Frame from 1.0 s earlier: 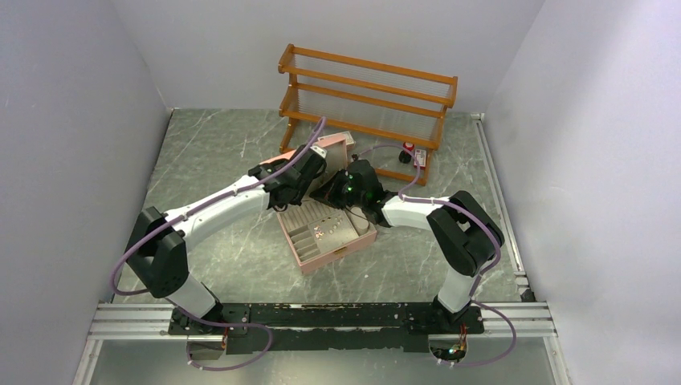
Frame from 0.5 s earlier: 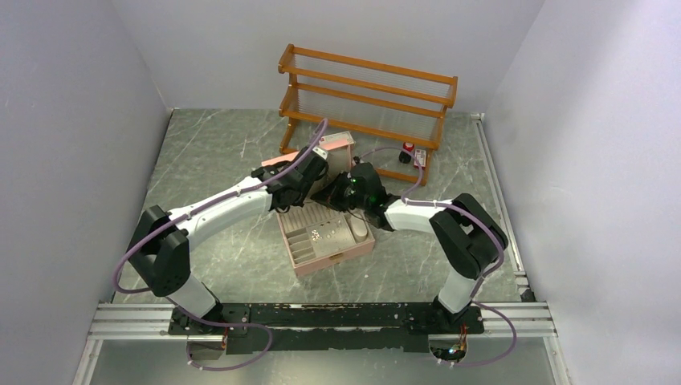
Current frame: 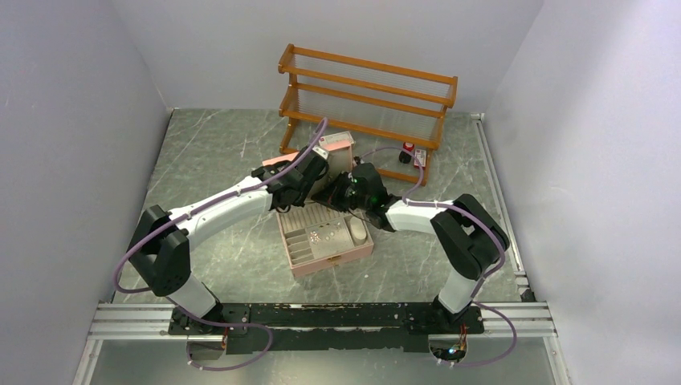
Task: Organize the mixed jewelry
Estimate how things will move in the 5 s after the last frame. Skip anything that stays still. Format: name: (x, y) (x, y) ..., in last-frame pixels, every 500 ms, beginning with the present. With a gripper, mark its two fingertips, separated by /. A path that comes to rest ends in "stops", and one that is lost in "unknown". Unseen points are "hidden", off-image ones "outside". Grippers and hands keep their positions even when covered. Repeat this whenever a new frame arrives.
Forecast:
robot's left gripper: (290, 192)/(295, 194) (292, 193)/(298, 195) (292, 191)/(300, 195) (297, 182)/(303, 185) (297, 180)/(304, 182) (294, 179)/(302, 181) (297, 177)/(314, 181) (266, 178)/(297, 181) (245, 199)/(275, 195) stops
robot's right gripper: (312, 198)/(313, 198) (313, 198)/(313, 198) (311, 195)/(311, 195) (310, 194)/(310, 194) (308, 192)/(310, 193) (312, 188)/(313, 190) (334, 179)/(341, 183) (348, 185)/(366, 187) (351, 202)/(361, 203) (352, 205)/(356, 205) (352, 204)/(352, 204)

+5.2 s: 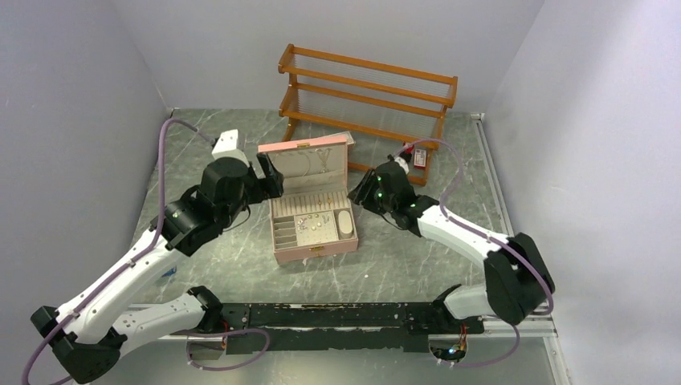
pink jewelry box: (310, 199) (310, 198) (310, 198) (311, 199) (313, 208) (316, 216) stops
robot's left gripper: (250, 180)/(281, 174) (243, 143)/(271, 135) (259, 150)/(275, 146) (260, 152)/(271, 149) (261, 164)/(271, 162) (263, 202)/(279, 201) (263, 228)/(280, 226) (275, 237)/(291, 235) (280, 236)/(291, 235) (275, 230)/(286, 228) (226, 192)/(255, 188)
robot's right gripper: (350, 194)/(362, 200) (341, 141)/(355, 147) (335, 138)/(346, 143) (335, 134)/(353, 141) (339, 148)/(350, 152) (356, 194)/(367, 197) (356, 211)/(372, 212) (354, 217)/(368, 217) (353, 218)/(363, 218) (354, 215)/(363, 215) (390, 183)/(421, 188)

